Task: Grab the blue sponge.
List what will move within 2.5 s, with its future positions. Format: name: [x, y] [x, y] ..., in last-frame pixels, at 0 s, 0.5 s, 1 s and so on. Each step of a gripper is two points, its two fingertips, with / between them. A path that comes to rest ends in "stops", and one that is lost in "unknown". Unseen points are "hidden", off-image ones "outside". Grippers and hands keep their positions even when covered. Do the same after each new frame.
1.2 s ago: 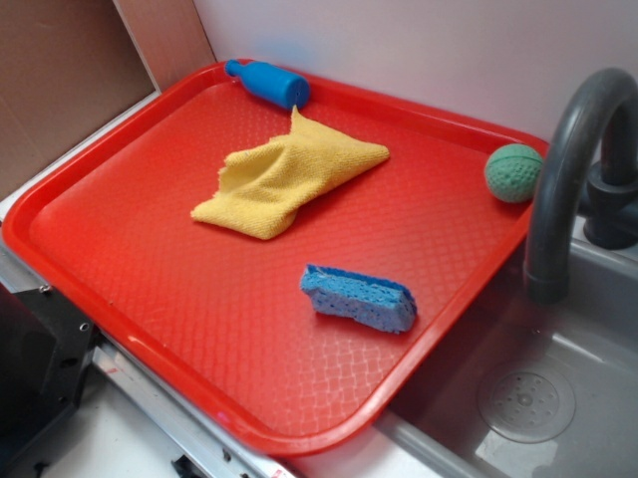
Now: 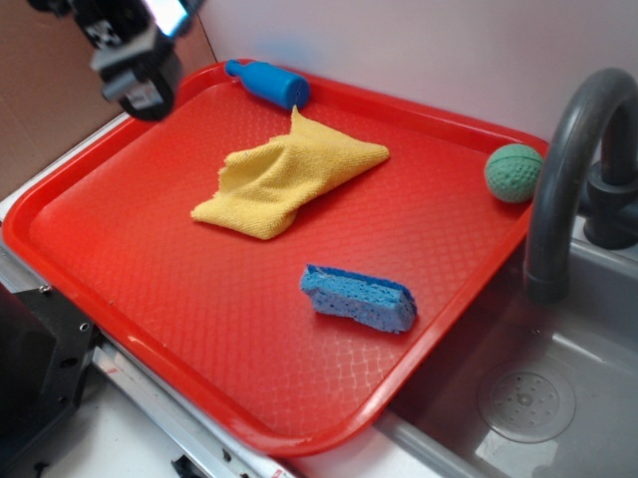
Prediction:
blue sponge: [358, 298] [358, 298] [358, 298] [358, 298] [345, 255] [333, 212]
robot's right gripper: [208, 32]/[197, 90] [316, 133]/[275, 203] [354, 228]/[322, 297] [352, 273]/[327, 345] [357, 294]/[344, 336] [314, 194]/[319, 228]

